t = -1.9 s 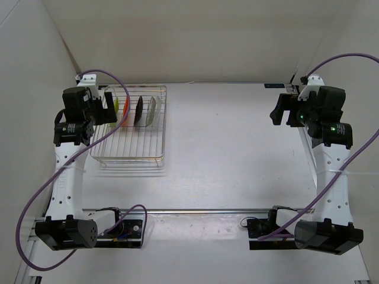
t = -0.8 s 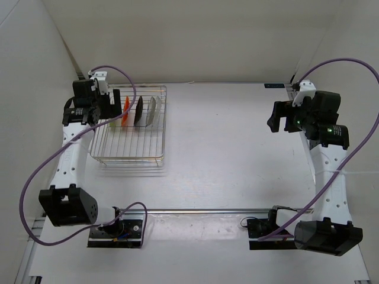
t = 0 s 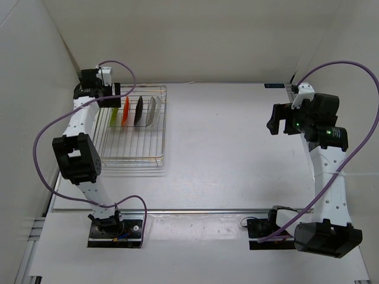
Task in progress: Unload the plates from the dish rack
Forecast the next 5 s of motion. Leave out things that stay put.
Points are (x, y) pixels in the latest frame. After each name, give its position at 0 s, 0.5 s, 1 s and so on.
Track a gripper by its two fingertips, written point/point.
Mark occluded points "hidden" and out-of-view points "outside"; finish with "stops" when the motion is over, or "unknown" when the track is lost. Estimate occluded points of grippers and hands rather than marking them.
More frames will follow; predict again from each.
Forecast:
green plate: (114, 111) (114, 111) (114, 111) (115, 111) (114, 99) (137, 79) (185, 112) (218, 128) (224, 125) (223, 124) (222, 119)
robot's left gripper: (103, 104)/(120, 104) (107, 105)/(119, 105) (113, 106)/(117, 107) (117, 107)/(118, 107) (117, 96)/(118, 96) (138, 77)/(139, 78) (188, 130)/(188, 131) (220, 147)/(220, 148) (224, 142)/(224, 143) (223, 141)/(222, 141) (214, 126)/(209, 144)
robot's right gripper: (268, 124)/(290, 121) (269, 125)/(291, 123) (271, 125)/(294, 123) (271, 125)/(294, 123) (271, 125)/(294, 123) (268, 124)/(290, 121) (257, 105)/(272, 101) (240, 112)/(249, 106) (233, 118)/(239, 114) (235, 115)/(235, 115) (235, 114)/(235, 114)

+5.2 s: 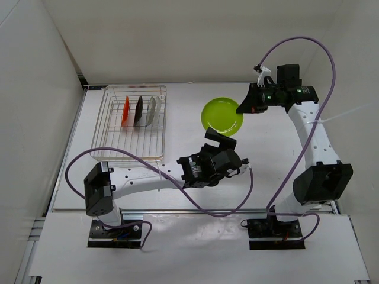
green plate: (222, 117) (240, 111) (247, 109) (245, 111) (242, 113) stops
orange plate: (126, 111) (126, 111) (126, 111) (126, 111) (126, 111) (126, 111) (126, 111) (126, 111) (126, 106) (127, 97) hidden
robot's left gripper: (210, 128)/(205, 147) (152, 103)/(159, 122) (122, 96)/(141, 106) (132, 101)/(151, 108) (125, 110)/(143, 116) (117, 106)/(136, 108) (119, 108)/(135, 108) (125, 108)/(130, 107) (129, 107)/(129, 107) (134, 94)/(135, 94) (182, 118)/(182, 118)
robot's right gripper: (237, 111)/(237, 111) (254, 109)/(254, 109) (261, 106)/(261, 106) (259, 109)/(259, 109) (255, 116)/(258, 116) (256, 106)/(268, 108) (250, 99)/(264, 98) (245, 99)/(259, 97) (244, 99)/(259, 97) (243, 100)/(258, 98) (238, 96)/(249, 96)

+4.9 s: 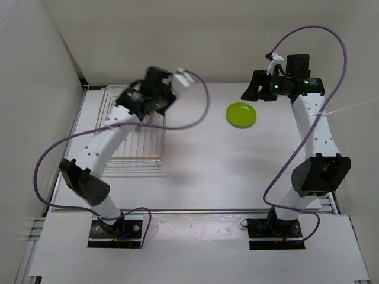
orange plate: hidden (213, 107) (216, 107) (214, 105) (213, 104) (226, 107) (245, 109) (244, 111) (241, 113) stops
robot's left gripper: (166, 104)/(166, 104) (204, 131)/(204, 132) (218, 126)/(218, 126) (215, 123)/(215, 127) (199, 121)/(199, 142) (129, 97)/(144, 113) (118, 99)/(137, 108) (120, 106)/(139, 115) (122, 107)/(141, 115) (125, 107)/(143, 112) (131, 104)/(145, 106)
robot's right gripper: (241, 97)/(253, 97) (231, 101)/(240, 100) (226, 108)/(229, 107) (228, 104)/(228, 104) (228, 100)/(228, 100) (240, 103)/(240, 103) (258, 108)/(258, 108) (256, 108)/(258, 108) (250, 107)/(260, 110) (251, 104)/(266, 105) (244, 108)/(260, 107)

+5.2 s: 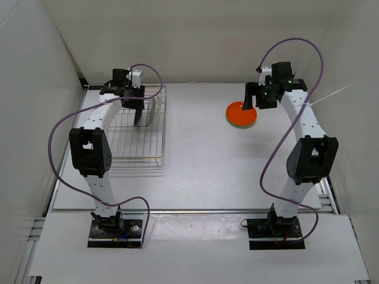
black plate: (139, 111) (138, 108) (145, 96) (170, 91) (208, 113) (216, 115) (215, 110) (225, 106) (244, 104) (242, 108) (243, 110)
robot's left gripper: (135, 106)/(144, 107) (140, 106)/(141, 106) (141, 89)/(142, 89) (194, 112)/(194, 113) (217, 140)/(217, 141) (218, 132)/(218, 133) (216, 130)/(216, 130) (203, 120)/(200, 140) (134, 78)/(149, 94) (127, 88)/(146, 98) (127, 93)/(147, 102)
robot's right gripper: (243, 109)/(259, 108) (244, 110)/(259, 109) (244, 109)/(260, 108) (247, 93)/(261, 93) (230, 105)/(241, 102) (229, 108)/(234, 107) (229, 110)/(229, 110) (241, 102)/(241, 102) (258, 103)/(258, 103) (256, 110)/(256, 110) (253, 109)/(258, 111)

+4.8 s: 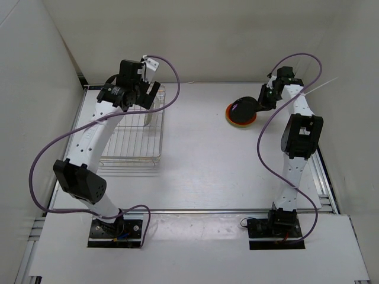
smoky translucent plate: (149, 111) (149, 111) (149, 111) (149, 111) (149, 111) (149, 111) (149, 111) (149, 111) (149, 105) (147, 96) (176, 111)
robot's left gripper: (128, 90)/(147, 100) (131, 101)/(150, 109) (135, 102)/(154, 109) (135, 104)/(151, 105) (140, 107)/(153, 107) (143, 107)/(151, 107) (150, 110)/(154, 110) (153, 110)/(153, 110) (153, 105)/(153, 105) (147, 90)/(148, 90) (191, 126)/(191, 127)
robot's right gripper: (255, 110)/(256, 111) (248, 109)/(259, 113) (250, 101)/(264, 105) (253, 109)/(269, 111) (251, 116)/(267, 117) (251, 116)/(267, 117) (251, 117)/(267, 118) (251, 119)/(266, 120) (250, 119)/(266, 120) (250, 119)/(265, 120) (244, 99)/(259, 98)

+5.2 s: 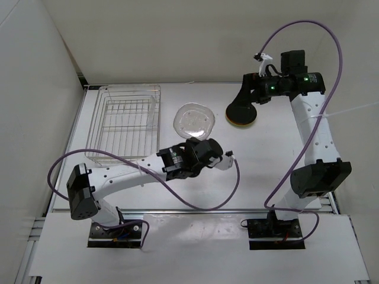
smoky translucent plate: (194, 122) (208, 119) (212, 119) (214, 112) (208, 116) (203, 122) (198, 127) stops
robot's left gripper: (194, 138)/(194, 139) (207, 137)/(206, 137) (211, 137)/(211, 137) (211, 132)/(207, 150) (153, 90)/(166, 109) (130, 90)/(148, 105) (128, 99)/(146, 113) (127, 102)/(145, 115) (127, 106)/(146, 116) (139, 107)/(155, 110) (146, 100)/(158, 100)
robot's right gripper: (232, 104)/(246, 101) (224, 118)/(233, 115) (227, 118)/(227, 118) (229, 112)/(229, 112) (221, 112)/(221, 112) (213, 119)/(213, 119) (210, 122)/(212, 121) (210, 125)/(213, 124) (210, 116)/(218, 112) (218, 102)/(232, 94) (223, 111)/(237, 103)

